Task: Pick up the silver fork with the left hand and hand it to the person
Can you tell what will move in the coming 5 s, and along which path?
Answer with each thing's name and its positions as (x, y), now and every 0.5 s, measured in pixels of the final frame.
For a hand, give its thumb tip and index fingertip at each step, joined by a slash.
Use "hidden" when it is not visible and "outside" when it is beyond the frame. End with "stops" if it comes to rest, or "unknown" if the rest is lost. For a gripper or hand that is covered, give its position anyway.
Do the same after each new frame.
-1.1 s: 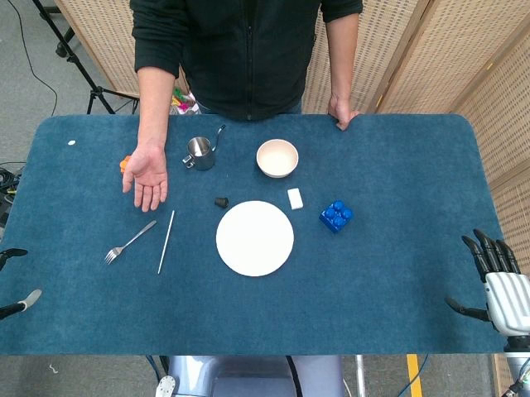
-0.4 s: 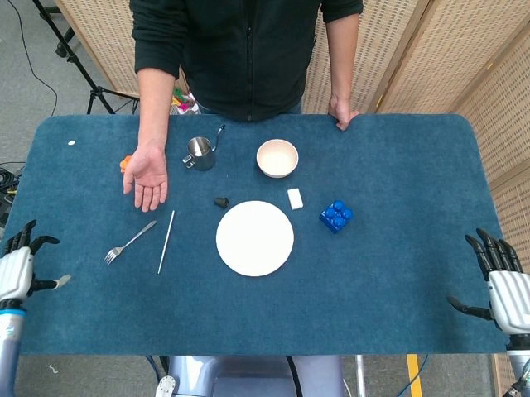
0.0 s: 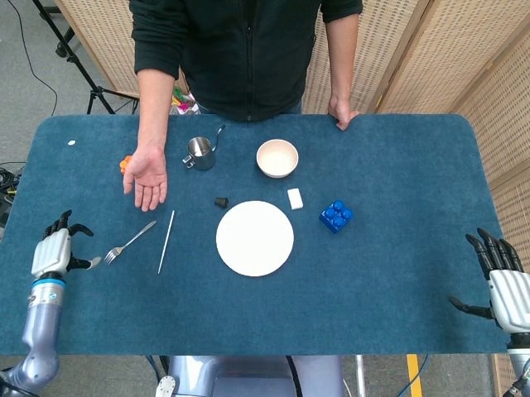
silver fork: (129, 243) (129, 243) (129, 243) (129, 243) (129, 244) (127, 244) (123, 245) (115, 244) (109, 234) (98, 212) (112, 192)
left robot hand: (100, 258)/(93, 235) (117, 259)/(113, 242) (122, 261)/(117, 248) (123, 261)/(118, 250) (121, 258)/(116, 249) (113, 251)/(110, 243) (105, 244)/(103, 236) (98, 239)/(98, 231) (92, 230)/(98, 227) (81, 211)/(89, 208) (93, 192)/(103, 190)

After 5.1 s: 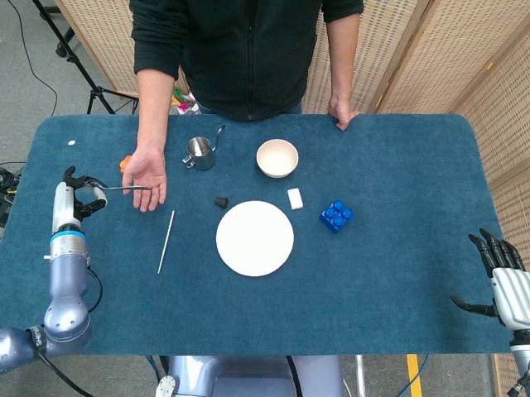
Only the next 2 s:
silver fork: (116, 188) (126, 188) (143, 192) (138, 193) (136, 193)
left robot hand: (97, 189)/(107, 187) (108, 191)/(116, 189) (119, 192)/(116, 181) (113, 189)/(82, 168) (86, 189)/(44, 151)

